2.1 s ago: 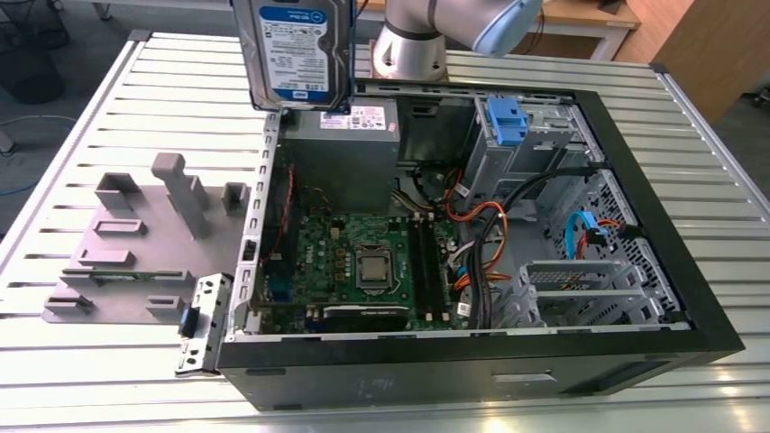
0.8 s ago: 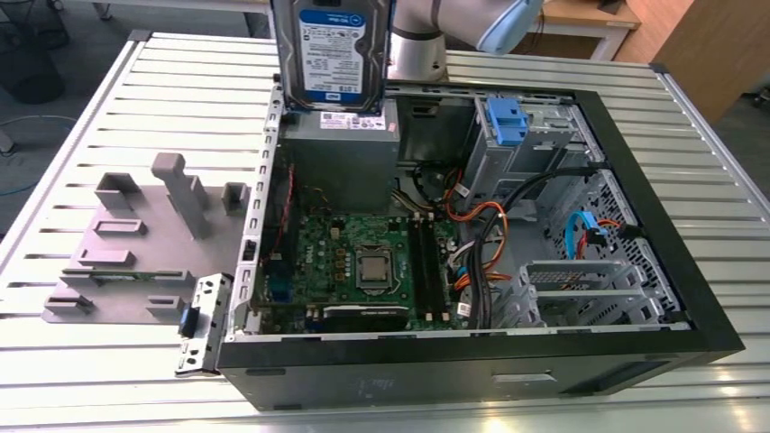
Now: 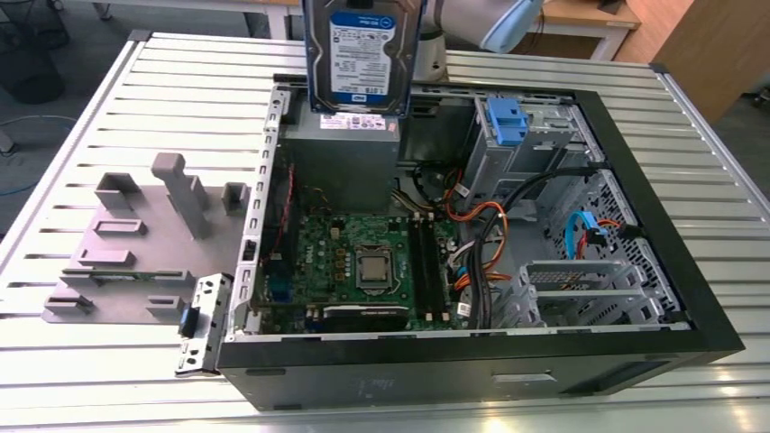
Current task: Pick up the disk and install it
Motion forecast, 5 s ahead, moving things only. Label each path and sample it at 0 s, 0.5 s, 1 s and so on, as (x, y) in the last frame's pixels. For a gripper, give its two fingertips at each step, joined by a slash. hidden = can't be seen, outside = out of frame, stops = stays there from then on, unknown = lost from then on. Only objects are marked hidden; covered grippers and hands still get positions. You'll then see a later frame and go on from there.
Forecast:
hard disk in blue caddy: (362, 49) (380, 51) (397, 52) (413, 53) (428, 54) (443, 55) (446, 55) (446, 55) (448, 57) (449, 61) (451, 65)
black two-finger gripper: (361, 8)/(361, 1) (381, 10)/(380, 2) (399, 11)/(398, 3) (416, 13)/(414, 4) (433, 15)/(431, 6) (450, 17)/(448, 7) (454, 17)/(451, 7) (454, 17)/(452, 7) (455, 20)/(453, 9) (457, 23)/(454, 12) (458, 28)/(456, 16)

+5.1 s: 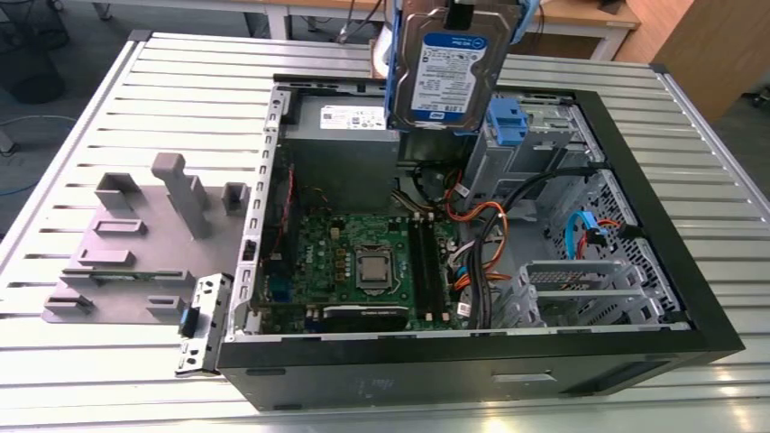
hard disk in blue caddy: (451, 66) (452, 71) (455, 76) (458, 85) (461, 94) (463, 105) (466, 116) (470, 130) (474, 144) (478, 159) (481, 173)
black two-finger gripper: (458, 29)/(456, 17) (460, 35)/(457, 23) (462, 42)/(460, 29) (465, 52)/(463, 38) (468, 63)/(466, 48) (471, 75)/(469, 60) (475, 87)/(472, 71) (479, 103)/(477, 86) (484, 118)/(481, 101) (488, 134)/(485, 115) (493, 150)/(489, 130)

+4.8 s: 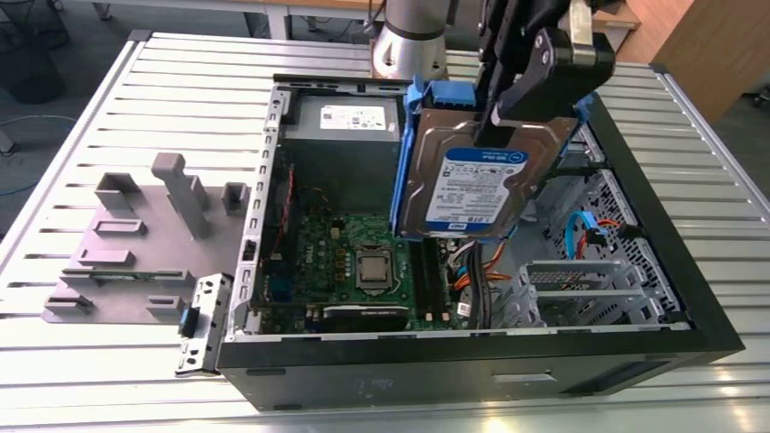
hard disk in blue caddy: (480, 167) (483, 183) (486, 192) (487, 197) (490, 202) (491, 203) (500, 203) (516, 204) (534, 205) (553, 207) (570, 207)
black two-finger gripper: (491, 143)/(487, 124) (496, 160)/(492, 140) (499, 171)/(495, 150) (502, 177)/(497, 156) (504, 182)/(499, 161) (506, 182)/(501, 162) (515, 184)/(510, 163) (532, 185)/(527, 164) (553, 187)/(546, 165) (574, 189)/(567, 167) (593, 190)/(586, 168)

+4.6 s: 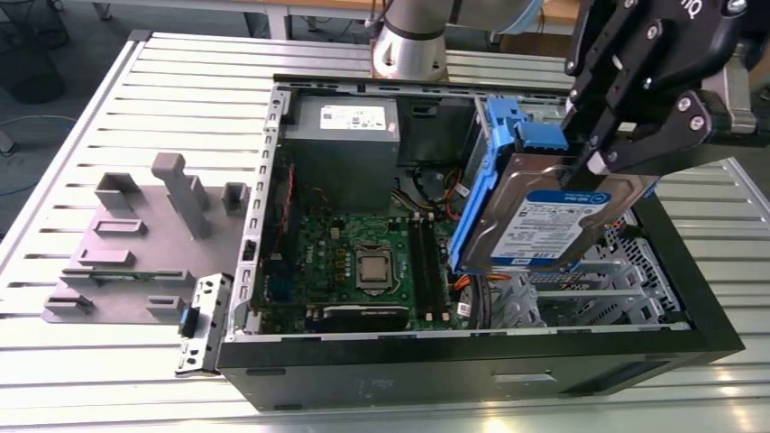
hard disk in blue caddy: (557, 207) (573, 208) (590, 208) (606, 209) (620, 210) (630, 213) (638, 215) (643, 218) stops
black two-finger gripper: (579, 189)/(571, 167) (597, 190)/(589, 169) (616, 192)/(607, 170) (634, 193)/(625, 171) (650, 195)/(639, 174) (662, 198)/(651, 177) (671, 201)/(661, 179) (676, 204)/(666, 182) stops

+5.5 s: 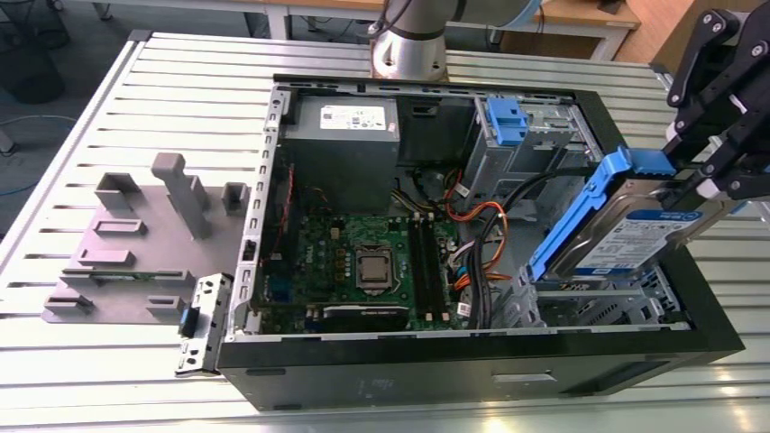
hard disk in blue caddy: (644, 221) (643, 222) (642, 223) (639, 226) (633, 232) (627, 237) (620, 243) (614, 249) (608, 254) (603, 259) (597, 264)
black two-finger gripper: (679, 208)/(668, 186) (677, 210)/(666, 188) (676, 210)/(665, 189) (671, 214)/(661, 192) (665, 221)/(654, 199) (658, 227)/(647, 206) (650, 233)/(640, 212) (642, 240)/(633, 219) (635, 247)/(626, 226) (629, 252)/(620, 232) (623, 257)/(614, 238)

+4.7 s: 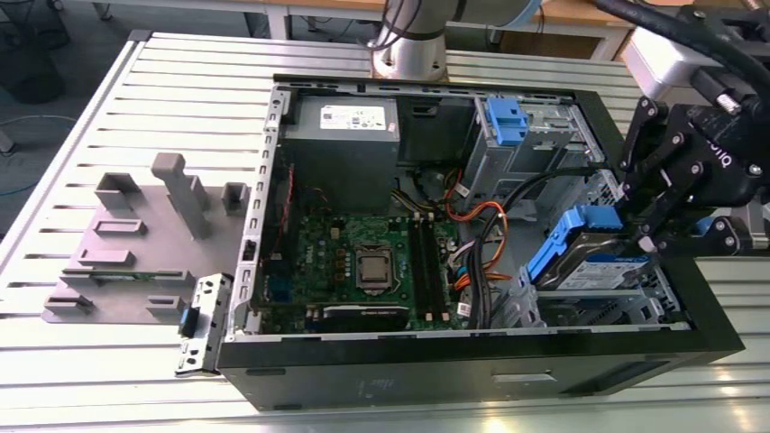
hard disk in blue caddy: (600, 261) (595, 266) (590, 270) (585, 274) (581, 279) (577, 281) (576, 283) (575, 284) (572, 288) (566, 294) (563, 298)
black two-finger gripper: (627, 254)/(617, 235) (620, 260)/(611, 241) (614, 265)/(606, 246) (608, 270)/(600, 251) (603, 275)/(595, 257) (599, 278)/(592, 260) (596, 280)/(589, 262) (595, 281)/(588, 263) (595, 283)/(586, 259) (597, 287)/(584, 251) (598, 289)/(582, 247)

